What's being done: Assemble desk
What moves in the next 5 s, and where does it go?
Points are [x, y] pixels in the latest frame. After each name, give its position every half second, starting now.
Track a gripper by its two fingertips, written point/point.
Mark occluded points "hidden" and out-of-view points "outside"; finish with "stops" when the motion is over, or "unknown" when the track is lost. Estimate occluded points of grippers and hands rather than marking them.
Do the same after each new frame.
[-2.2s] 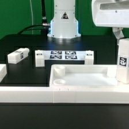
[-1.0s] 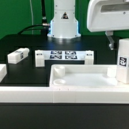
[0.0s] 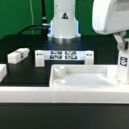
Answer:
gripper: [125, 48]/outside [124, 48]/outside [122, 48]/outside [120, 47]/outside [120, 46]/outside [122, 46]/outside [118, 46]/outside [116, 47]/outside [118, 49]/outside [125, 49]/outside [121, 49]/outside

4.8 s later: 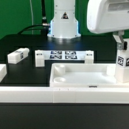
gripper: [125, 49]/outside [119, 48]/outside [118, 48]/outside [119, 47]/[128, 48] [117, 47]/outside [113, 48]/outside [113, 49]/outside [115, 51]/outside [121, 52]/outside [122, 51]/outside [121, 51]/outside

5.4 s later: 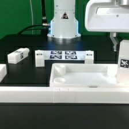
white square desk top: [89, 78] [89, 78] [89, 78] [89, 78] [89, 78] [89, 78] [89, 78] [89, 78] [87, 77] [82, 74] [82, 75]
white tagged desk leg: [124, 64] [124, 64] [124, 64] [124, 64] [124, 64] [124, 64] [124, 64] [125, 64] [122, 64] [112, 63] [112, 64]
gripper: [121, 50]/outside [121, 50]/outside [117, 49]/outside [116, 51]/outside [117, 52]/outside [120, 53]/outside [124, 52]/outside [123, 51]/outside [121, 51]/outside [109, 50]/[121, 52] [104, 49]/[124, 53]

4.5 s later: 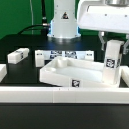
gripper: [109, 50]/[121, 52] [104, 49]/[124, 53] [105, 40]/outside [105, 41]/outside [97, 41]/[121, 42] [92, 44]/[116, 45] [82, 50]/[104, 51] [76, 49]/[97, 49] [75, 49]/[96, 50] [78, 53]/[97, 54] [78, 54]/[97, 54]

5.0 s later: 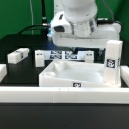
white tagged desk leg: [89, 58] [89, 58] [89, 58] [89, 58] [89, 58] [87, 56] [86, 50] [86, 49] [84, 42] [80, 42] [75, 44]
gripper: [78, 54]/[97, 54] [77, 54]/[96, 55] [76, 56]/[95, 57] [81, 59]/[100, 61] [84, 61]/[96, 61] [83, 60]/[91, 60] [81, 48]/[90, 48] [81, 51]/[91, 51] [76, 36]/[87, 35] [75, 40]/[86, 39] [68, 33]/[80, 32]

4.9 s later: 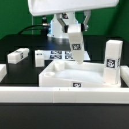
white tagged desk leg: [76, 44] [72, 45] [68, 46] [64, 47] [57, 49] [52, 50] [49, 50] [50, 53] [51, 56] stops
gripper: [68, 32]/[80, 31] [63, 32]/[75, 32] [61, 29]/[74, 28] [55, 27]/[67, 27] [49, 30]/[60, 31] [43, 31]/[54, 32] [44, 32]/[55, 32] [45, 35]/[56, 36] [46, 38]/[57, 39] [41, 39]/[62, 40] [35, 28]/[61, 29]

